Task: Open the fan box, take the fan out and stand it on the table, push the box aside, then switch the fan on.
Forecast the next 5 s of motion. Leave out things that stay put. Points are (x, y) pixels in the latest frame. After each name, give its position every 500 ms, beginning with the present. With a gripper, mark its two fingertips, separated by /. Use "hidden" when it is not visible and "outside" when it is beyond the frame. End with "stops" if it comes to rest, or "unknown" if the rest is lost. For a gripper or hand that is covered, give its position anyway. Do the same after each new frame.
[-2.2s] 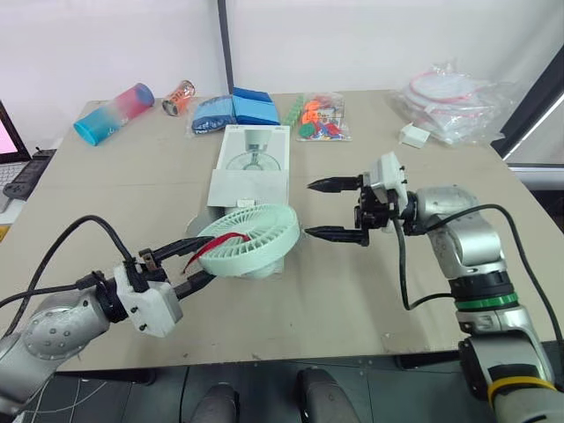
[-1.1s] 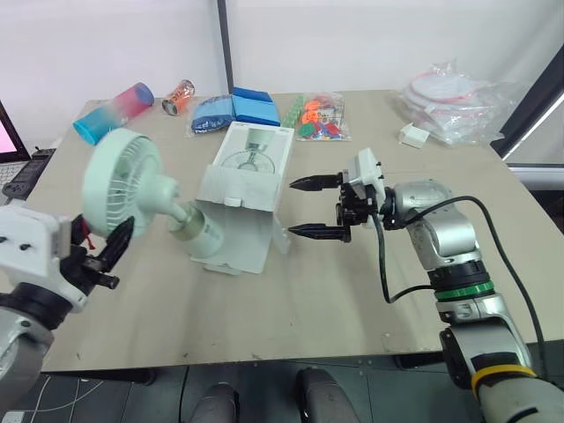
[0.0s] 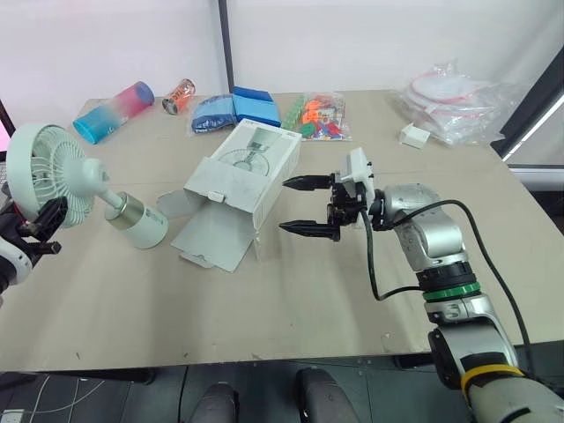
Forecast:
mint green desk fan: (78, 181) (91, 180) (98, 178) (92, 178) (97, 179) stops
left gripper: (23, 196)/(66, 197) (44, 190)/(84, 191) (53, 188)/(93, 188) (51, 199)/(100, 197) (44, 188)/(95, 191) (16, 145)/(76, 154) (92, 186)/(139, 206) (157, 228)/(191, 255) (167, 231)/(199, 259) (176, 233)/(206, 261) (183, 238)/(213, 267)
right gripper: (282, 183)/(279, 226) (285, 184)/(281, 226) (284, 181)/(279, 220) (285, 178)/(281, 217) (285, 181)/(281, 222) (286, 183)/(282, 224) (280, 186)/(273, 226) (271, 196)/(255, 226) (257, 209)/(240, 224) (250, 214)/(241, 220) (270, 208)/(263, 214)

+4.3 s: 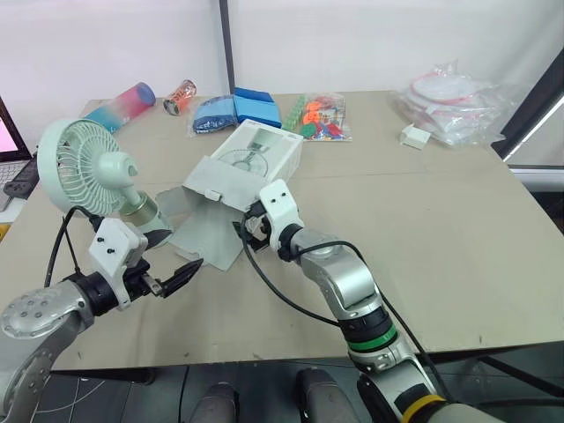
white cardboard fan box: (239, 188) (244, 192) (248, 197) (288, 192) (387, 174) (410, 178) (415, 182) stops
left gripper: (173, 231)/(204, 259) (180, 236)/(210, 265) (188, 241)/(217, 270) (195, 245)/(224, 275) (217, 250)/(241, 286) (234, 250)/(253, 290) (238, 244)/(256, 286) (226, 237)/(248, 273) (177, 225)/(213, 247) (101, 236)/(153, 238) (49, 246)/(106, 240)
right gripper: (242, 216)/(233, 222) (262, 211)/(254, 216) (281, 205)/(276, 211) (331, 197)/(328, 202) (427, 193)/(424, 197) (453, 199)/(449, 204) (470, 199)/(450, 208) (433, 178)/(398, 202) (330, 173)/(315, 212) (287, 191)/(283, 235) (276, 185)/(272, 228)

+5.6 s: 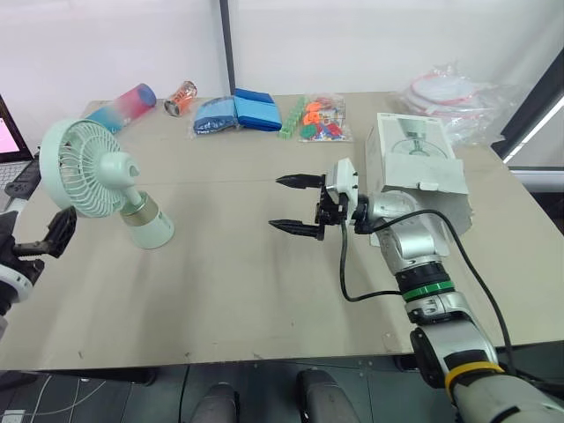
mint green desk fan: (100, 178) (97, 179) (97, 178) (106, 177) (163, 172) (237, 165) (250, 162) stops
left gripper: (18, 211)/(73, 206) (45, 195)/(95, 197) (51, 190)/(96, 192) (64, 185)/(105, 187) (124, 176)/(160, 182) (203, 164)/(232, 174) (217, 162)/(246, 170) stops
right gripper: (275, 180)/(268, 222) (271, 181)/(268, 222) (272, 185)/(268, 226) (272, 186)/(269, 228) (278, 180)/(270, 222) (283, 174)/(268, 203) (277, 174)/(262, 190) (273, 174)/(260, 187) stops

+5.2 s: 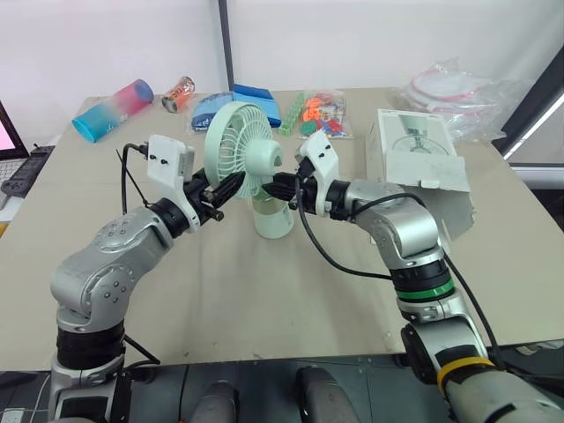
mint green desk fan: (248, 165) (248, 167) (244, 173) (241, 186) (261, 203) (269, 227) (278, 233) stops
left gripper: (216, 164)/(245, 172) (217, 164)/(250, 176) (213, 164)/(251, 189) (186, 173)/(214, 202) (184, 204)/(210, 232) (197, 242)/(217, 272) (236, 258)/(238, 263) (263, 258)/(264, 263) (264, 261)/(266, 265) (266, 265)/(268, 270) (267, 265)/(269, 269)
right gripper: (268, 178)/(261, 186) (267, 180)/(261, 188) (263, 186)/(257, 195) (261, 195)/(257, 205) (276, 213)/(273, 224) (283, 234)/(279, 246) (290, 237)/(287, 252) stops

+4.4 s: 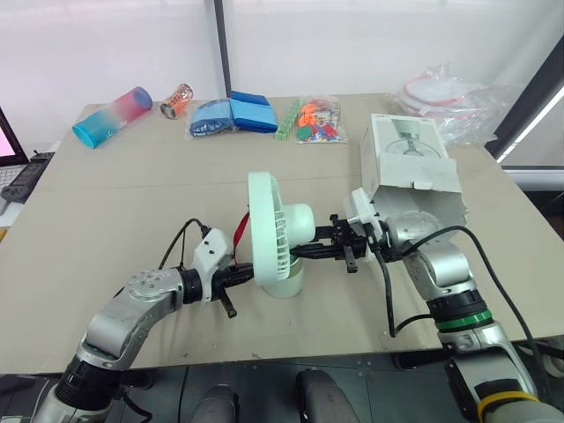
mint green desk fan: (278, 233) (279, 233) (280, 233) (281, 234) (279, 233) (278, 233) (270, 220) (264, 175) (265, 180) (266, 186) (267, 189)
left gripper: (266, 265)/(268, 270) (267, 265)/(269, 269) (268, 265)/(270, 269) (269, 264)/(271, 269) (249, 271)/(251, 275) (229, 278)/(231, 281) (230, 279)/(232, 283) (225, 273)/(227, 277) (224, 270)/(227, 274) (224, 267)/(227, 271) (224, 265)/(227, 269)
right gripper: (292, 236)/(289, 252) (293, 236)/(290, 252) (293, 237)/(291, 252) (294, 237)/(292, 252) (293, 237)/(290, 252) (291, 236)/(288, 251) (285, 226)/(282, 238) (276, 188)/(272, 199) (283, 189)/(280, 210) (289, 190)/(287, 220) (293, 191)/(292, 226)

